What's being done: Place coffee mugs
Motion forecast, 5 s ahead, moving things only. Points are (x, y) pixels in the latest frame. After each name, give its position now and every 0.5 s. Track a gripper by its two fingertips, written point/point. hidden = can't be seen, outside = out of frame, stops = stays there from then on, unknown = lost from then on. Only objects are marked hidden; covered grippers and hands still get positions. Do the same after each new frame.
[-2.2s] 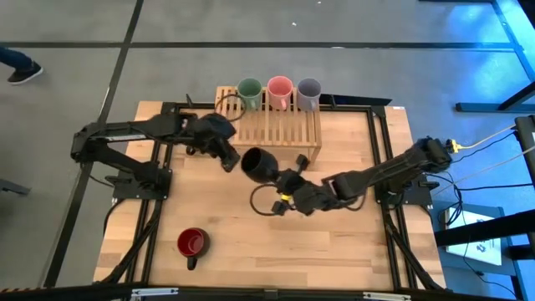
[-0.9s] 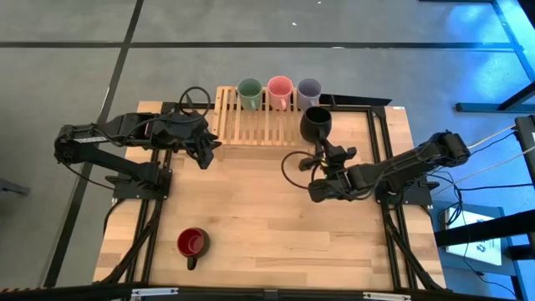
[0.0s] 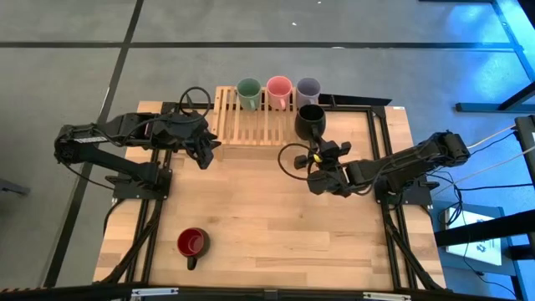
robot's left gripper: (217, 137)/(221, 142) (217, 137)/(221, 142) (217, 137)/(221, 142) (217, 137)/(221, 142) (217, 138)/(220, 143) (217, 138)/(220, 143) (219, 151)/(221, 156) (207, 207)/(206, 215) (193, 229)/(192, 236) (195, 227)/(194, 234) (200, 223)/(200, 224)
robot's right gripper: (310, 135)/(313, 134) (307, 135)/(310, 134) (301, 139)/(307, 137) (298, 139)/(311, 135) (298, 137)/(312, 131) (299, 131)/(313, 125) (288, 154)/(299, 143) (290, 193)/(299, 180) stops

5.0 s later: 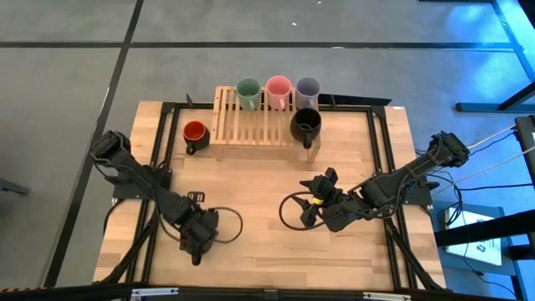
black mug with red interior: (196, 242) (228, 197) (239, 180) (240, 178) (242, 175) (245, 172) (247, 169) (262, 148) (274, 129) (272, 125) (271, 124)
robot's left gripper: (200, 223)/(200, 224) (222, 183)/(222, 183) (230, 168)/(231, 168) (231, 166)/(231, 167) (231, 166)/(231, 166) (231, 165)/(233, 167) (217, 160)/(218, 163) (196, 150)/(197, 154) (191, 148)/(191, 152) stops
robot's right gripper: (292, 196)/(299, 184) (283, 192)/(291, 178) (256, 196)/(262, 181) (247, 195)/(253, 181) (247, 186)/(250, 179) (248, 184)/(249, 181) (254, 180)/(256, 177) (273, 155)/(276, 154) (272, 142)/(274, 142) (269, 137)/(272, 136) (269, 134)/(271, 133)

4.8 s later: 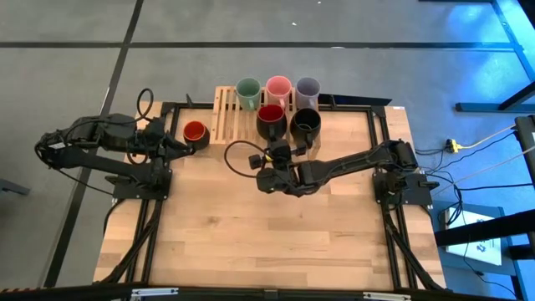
robot's left gripper: (190, 149)/(191, 153) (190, 149)/(191, 153) (190, 149)/(191, 153) (190, 149)/(190, 153) (190, 149)/(191, 153) (190, 149)/(190, 153) (201, 150)/(202, 156) (193, 136)/(198, 144) (194, 138)/(198, 145) (195, 138)/(199, 145) (196, 143)/(198, 146)
robot's right gripper: (269, 134)/(272, 134) (265, 137)/(271, 135) (263, 138)/(275, 134) (263, 142)/(275, 138) (262, 141)/(274, 137) (265, 143)/(278, 137) (288, 175)/(300, 169) (300, 191)/(311, 183) stops

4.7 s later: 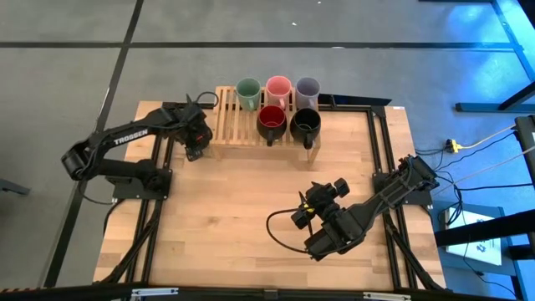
black mug with orange interior: (196, 136) (192, 136) (187, 134) (185, 126) (203, 123) (229, 122) (241, 124) stops
robot's left gripper: (195, 140)/(199, 147) (197, 146)/(197, 146) (191, 144)/(192, 145) (187, 134)/(187, 135) (203, 130)/(203, 131) (231, 131)/(231, 132) (240, 136)/(240, 137) (245, 134)/(245, 135) (244, 131)/(245, 136) (243, 126)/(244, 132) (241, 123)/(242, 130)

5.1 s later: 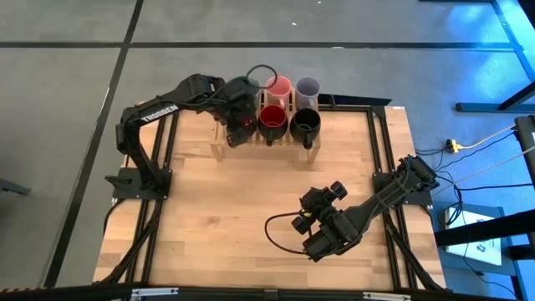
robot's left gripper: (240, 122)/(242, 128) (236, 109)/(237, 115) (210, 132)/(210, 135) (201, 156)/(201, 156) (206, 168)/(206, 168) (208, 160)/(208, 160) (210, 169)/(210, 170) (210, 174)/(210, 174) stops
robot's right gripper: (300, 198)/(311, 189) (299, 195)/(309, 186) (295, 168)/(302, 160) (269, 165)/(269, 164) (264, 174)/(264, 174) (303, 168)/(303, 168) (326, 166)/(326, 166) (335, 166)/(335, 166) (337, 169)/(337, 169) stops

